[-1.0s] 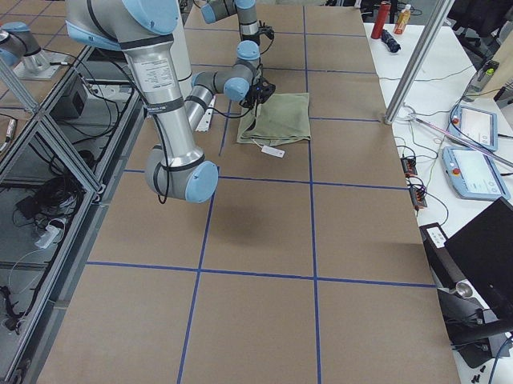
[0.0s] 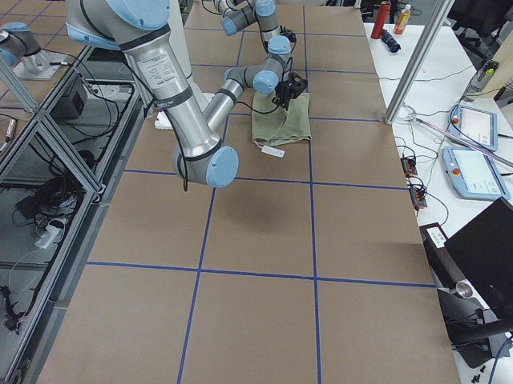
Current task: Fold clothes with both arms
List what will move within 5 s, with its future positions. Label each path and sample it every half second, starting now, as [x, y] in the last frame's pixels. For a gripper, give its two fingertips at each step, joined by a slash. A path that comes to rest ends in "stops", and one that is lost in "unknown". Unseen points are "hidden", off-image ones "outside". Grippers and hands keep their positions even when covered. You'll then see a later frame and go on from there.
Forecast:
robot's left gripper: [280, 77]/[280, 78] [298, 83]/[298, 83] [318, 71]/[323, 76] [314, 62]/[319, 70] [312, 35]/[312, 43] [315, 3]/[310, 14] outside outside outside outside outside
robot's right gripper: [285, 107]/[285, 107] [297, 119]/[296, 120] [319, 122]/[309, 132] [328, 125]/[318, 138] [338, 150]/[335, 167] [333, 189]/[335, 211] [315, 226]/[322, 253] [297, 234]/[303, 263] [284, 241]/[288, 271] [279, 246]/[280, 276] [279, 251]/[280, 281]

